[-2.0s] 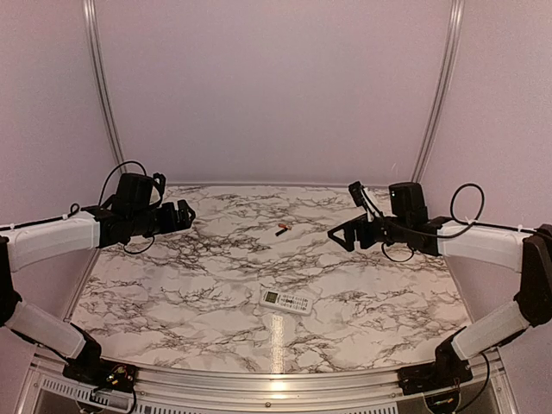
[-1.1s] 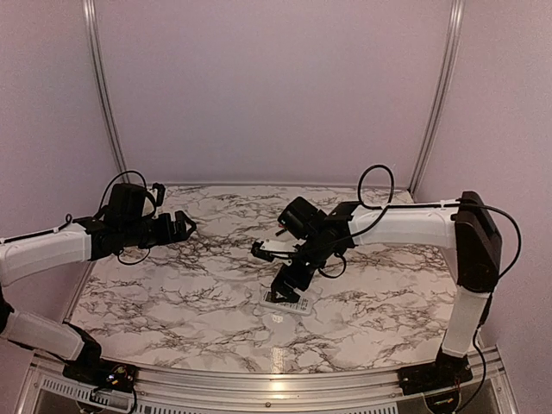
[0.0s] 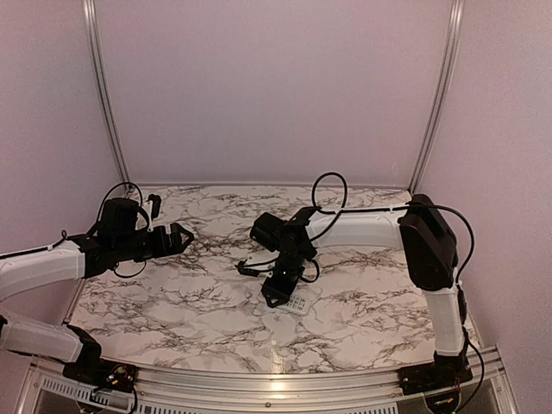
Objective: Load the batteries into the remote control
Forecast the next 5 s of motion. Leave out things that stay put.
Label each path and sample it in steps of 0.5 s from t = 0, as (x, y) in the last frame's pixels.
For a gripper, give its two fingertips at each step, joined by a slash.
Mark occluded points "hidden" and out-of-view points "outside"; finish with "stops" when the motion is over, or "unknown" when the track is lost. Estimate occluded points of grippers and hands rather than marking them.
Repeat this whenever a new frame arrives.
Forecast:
white remote control: (286, 300) (268, 223) (266, 220) (267, 217) (268, 212) (271, 216) (276, 210) (281, 218) (282, 225) (285, 235) (288, 246)
white battery cover: hidden hidden (268, 238) (268, 236) (268, 231) (271, 234) (274, 226) (279, 233) (279, 240) (282, 251) (285, 261)
robot's left gripper: (168, 242)/(193, 237) (177, 236)/(196, 232) (221, 234)/(231, 245) (261, 233)/(268, 251) (275, 228)/(281, 241) (278, 230)/(285, 240) (275, 220)/(287, 228) (276, 230)/(290, 239) (266, 226)/(291, 241) (245, 220)/(266, 242) (249, 248)/(259, 275)
robot's right gripper: (271, 306)/(278, 293) (256, 221)/(263, 213) (260, 212)/(263, 206) (266, 208)/(263, 202) (268, 204)/(263, 198) (275, 209)/(269, 202) (279, 199)/(286, 194) (276, 204)/(282, 202) (281, 204)/(284, 204) (289, 213)/(291, 213) (290, 229)/(291, 231)

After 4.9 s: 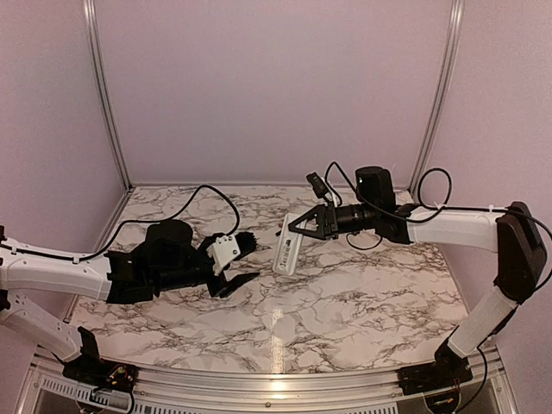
white remote control: (289, 244) (285, 256) (284, 260) (280, 265) (279, 265) stops
white battery cover: (285, 260) (282, 272) (281, 276) hidden hidden hidden hidden hidden hidden (277, 282) (278, 284)
robot's left gripper: (247, 247)/(258, 275) (267, 260)/(272, 282) (271, 264)/(274, 285) (271, 266)/(273, 288) (271, 265)/(273, 284) (272, 260)/(275, 284) (274, 265)/(276, 290) (275, 267)/(277, 293) (275, 266)/(277, 291) (274, 265)/(275, 289) (271, 253)/(274, 280)
robot's right gripper: (290, 227)/(291, 228) (282, 240)/(284, 241) (280, 244)/(281, 246) (277, 249)/(279, 251) (277, 250)/(279, 252) (279, 250)/(280, 252) stops

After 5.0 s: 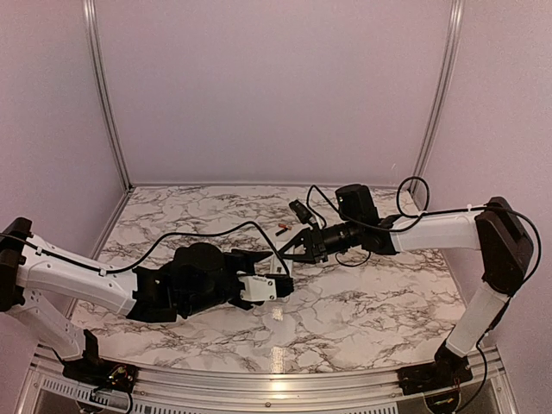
white remote control: (281, 269) (281, 270) (281, 271) (280, 268) (281, 265) (289, 263) (303, 260) (317, 258) (325, 249) (332, 248) (332, 248)
white battery cover: (279, 285) (279, 285) (279, 286) (277, 284) (277, 285) (273, 316) (276, 320) (292, 334) (297, 342) stops
robot's left gripper: (271, 254)/(274, 281) (278, 263)/(280, 294) (277, 267)/(279, 298) (277, 265)/(278, 294) (275, 260)/(277, 288) (272, 248)/(277, 277) (268, 253)/(273, 279) (255, 250)/(268, 281) (263, 190)/(285, 206) (278, 220)/(290, 228) (276, 224)/(287, 232)
robot's right gripper: (279, 254)/(281, 256) (279, 256)/(280, 257) (279, 257)/(280, 259) (277, 257)/(279, 258) (280, 251)/(281, 252) (288, 247)/(290, 250) (304, 243)/(306, 246) (320, 242)/(322, 245) (328, 231)/(330, 232) (337, 231)/(339, 233) (337, 232)/(338, 233)

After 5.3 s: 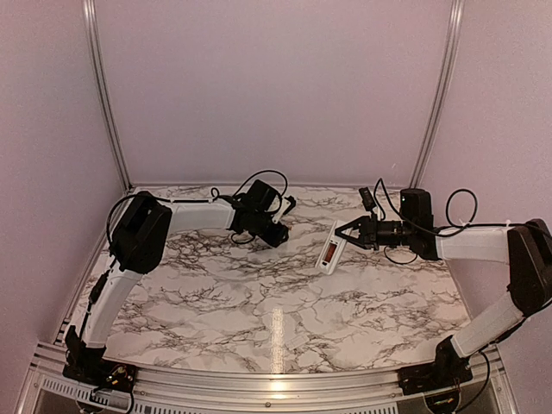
white remote control: (332, 248) (332, 248) (332, 249) (330, 252) (324, 256) (309, 255) (285, 251) (276, 253) (275, 258) (277, 265) (276, 271)
black battery: hidden hidden hidden (256, 274) (259, 288) stops
robot's left gripper: (275, 231)/(285, 239) (277, 230)/(285, 236) (266, 244)/(268, 245) (253, 285)/(254, 287) (253, 284)/(256, 292) (222, 264)/(234, 279) (229, 287)/(242, 298) (239, 287)/(251, 297) (240, 281)/(252, 291) (240, 277)/(252, 285) (245, 276)/(256, 285)
robot's right gripper: (337, 231)/(338, 233) (337, 231)/(338, 233) (337, 232)/(338, 233) (334, 236)/(335, 238) (329, 242)/(331, 244) (310, 238)/(312, 240) (281, 234)/(284, 236) (273, 242)/(276, 243) (274, 245)/(277, 245) (277, 252)/(280, 252) (270, 259)/(272, 260)

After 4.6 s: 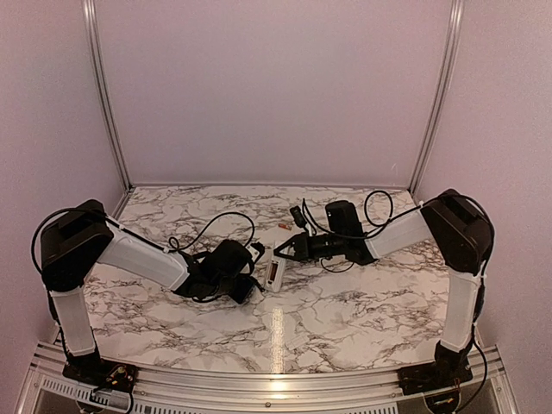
white remote control: (276, 267) (279, 271) (291, 271) (299, 272) (302, 274) (304, 274) (306, 274) (308, 274) (309, 275) (311, 278) (312, 282)
black battery: (258, 285) (257, 285) (257, 284) (259, 283) (261, 283) (262, 283) (266, 283) (272, 283) (278, 284) (276, 288) (265, 291)
robot's left gripper: (242, 276)/(253, 285) (243, 275)/(255, 283) (237, 266)/(251, 274) (249, 279)/(259, 286) (249, 278)/(260, 288) (242, 274)/(250, 288) (260, 271)/(262, 284) (265, 279)/(267, 287) (271, 284)/(272, 288) (277, 285)/(277, 287) (263, 293)/(264, 295)
robot's right gripper: (275, 253)/(278, 254) (271, 260)/(273, 260) (293, 250)/(295, 251) (301, 256)/(303, 258) (303, 261)/(305, 262) (307, 256)/(309, 258) (308, 256)/(311, 258) (309, 257)/(311, 258) (311, 258)/(313, 260) (312, 259)/(315, 261) (315, 264)/(317, 267)

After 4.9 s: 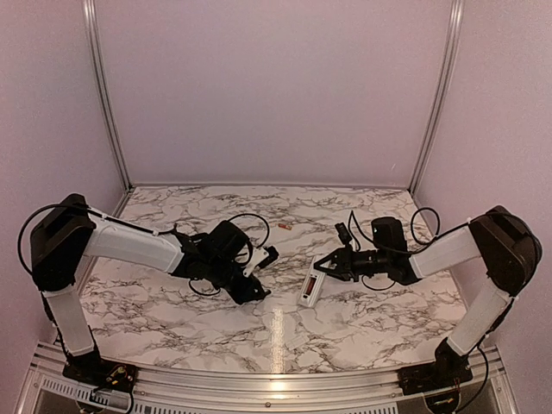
white remote control: (313, 282) (304, 282) (296, 290) (293, 291) (293, 290) (293, 290) (293, 290) (294, 290) (294, 291) stops
black battery: (266, 294) (256, 268) (280, 284) (289, 290) hidden hidden hidden hidden hidden hidden hidden
robot's left gripper: (262, 295)/(264, 296) (252, 271)/(254, 271) (276, 291)/(278, 292) (285, 297)/(287, 297) (286, 292)/(288, 293) (285, 291)/(287, 291) (285, 291)/(287, 292) (285, 291)/(288, 291) (281, 290)/(287, 292) (279, 288)/(287, 291) (275, 289)/(288, 294)
robot's right gripper: (315, 265)/(317, 267) (306, 265)/(308, 268) (297, 273)/(299, 276) (296, 272)/(298, 275) (296, 271)/(298, 274) (296, 271)/(298, 274) (297, 272)/(299, 275) (298, 272)/(300, 275) (298, 273)/(300, 276) stops

